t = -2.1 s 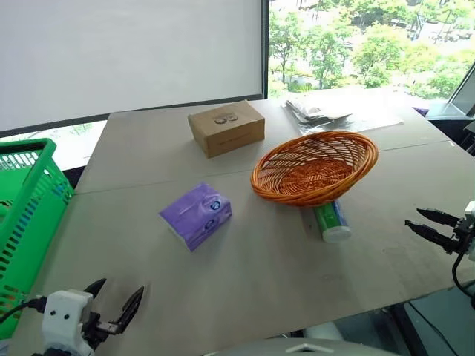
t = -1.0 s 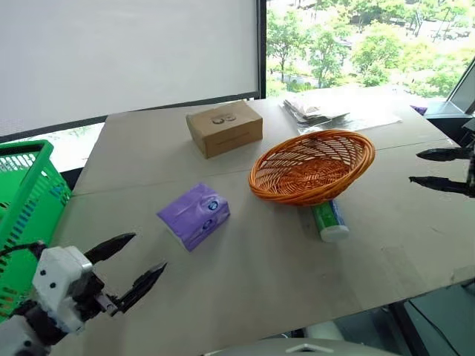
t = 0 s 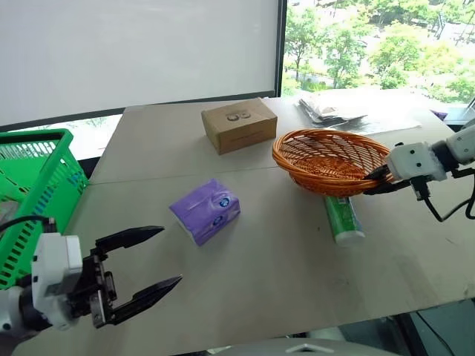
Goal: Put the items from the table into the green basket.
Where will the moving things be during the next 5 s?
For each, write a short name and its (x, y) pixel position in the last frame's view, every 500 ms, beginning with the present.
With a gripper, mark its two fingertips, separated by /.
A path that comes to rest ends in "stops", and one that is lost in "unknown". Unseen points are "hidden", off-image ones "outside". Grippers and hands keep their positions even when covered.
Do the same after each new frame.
orange wicker basket: (333, 162) (394, 106) (408, 133) (418, 141) (408, 139) (413, 141) (439, 156) (432, 149) (415, 151) (404, 142) (404, 141)
purple tissue pack: (205, 211) (207, 211) (205, 212) (210, 210) (200, 200) (53, 100) (13, 202) hidden hidden hidden hidden
green and blue wrapped roll: (342, 214) (346, 214) (343, 213) (347, 215) (338, 212) (344, 214) (360, 222) (357, 221) (355, 216) (361, 210) (366, 209)
left gripper: (165, 228)/(183, 277) (179, 183)/(200, 224) (187, 184)/(209, 211) (194, 198)/(212, 222) (186, 189)/(204, 202) (33, 83)/(59, 104) outside (105, 119)/(142, 145) (154, 165)/(177, 194) (158, 168)/(180, 198) (180, 177)/(198, 209)
right gripper: (361, 180)/(362, 192) (405, 131)/(406, 139) (390, 152)/(394, 169) (350, 174)/(355, 207) (350, 177)/(355, 212) (310, 124)/(321, 167) (302, 102)/(312, 145) (331, 179)/(321, 207) (358, 202)/(332, 222) (369, 206)/(347, 221) (372, 200)/(350, 212)

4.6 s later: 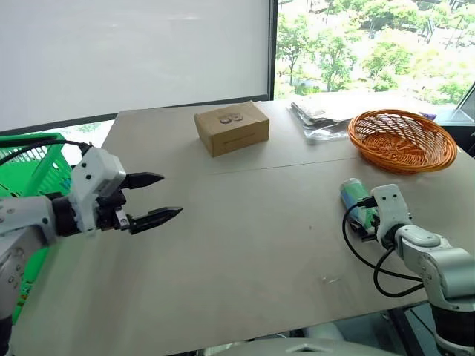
orange wicker basket: (402, 141) (405, 141) (408, 141) (411, 142) (407, 141) (403, 139) (411, 142) (411, 142) (407, 140) (399, 137) (399, 136)
green and blue wrapped roll: (361, 209) (367, 208) (373, 208) (379, 207) (361, 186) (315, 147) (258, 145) (275, 187) (320, 210) (322, 189) (316, 175)
left gripper: (165, 177)/(183, 208) (184, 177)/(202, 210) (203, 177)/(220, 211) (219, 177)/(236, 212) (226, 171)/(243, 204) (229, 156)/(247, 178) (226, 121)/(238, 123) (243, 146)/(251, 148) (253, 186)/(257, 189) (250, 211)/(253, 214) (234, 204)/(241, 213)
right gripper: (370, 205)/(349, 220) (373, 199)/(350, 210) (376, 192)/(352, 200) (381, 191)/(357, 199) (370, 185)/(349, 197) (327, 153)/(305, 164) (274, 145)/(250, 169) (265, 147)/(248, 183) (301, 162)/(285, 192) (343, 181)/(329, 202) (335, 173)/(322, 188)

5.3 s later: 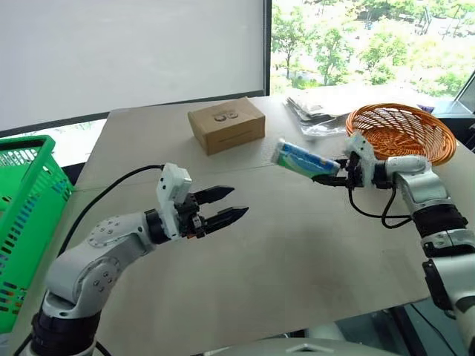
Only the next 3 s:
orange wicker basket: (401, 136) (413, 141) (409, 139) (411, 139) (422, 142) (430, 146) (429, 150)
purple tissue pack: hidden (7, 254) (5, 256) hidden (4, 247) (3, 230) (7, 231)
green and blue wrapped roll: (306, 162) (242, 136) (218, 131) (122, 128) (2, 152) (12, 198) (25, 203)
left gripper: (235, 188)/(249, 208) (241, 137)/(266, 143) (223, 131)/(244, 133) (191, 124)/(212, 125) outside outside (177, 196)/(207, 210)
right gripper: (324, 161)/(312, 178) (271, 154)/(256, 173) (275, 157)/(265, 180) (278, 152)/(278, 185) (268, 137)/(275, 178) (288, 144)/(286, 180) (349, 185)/(331, 207)

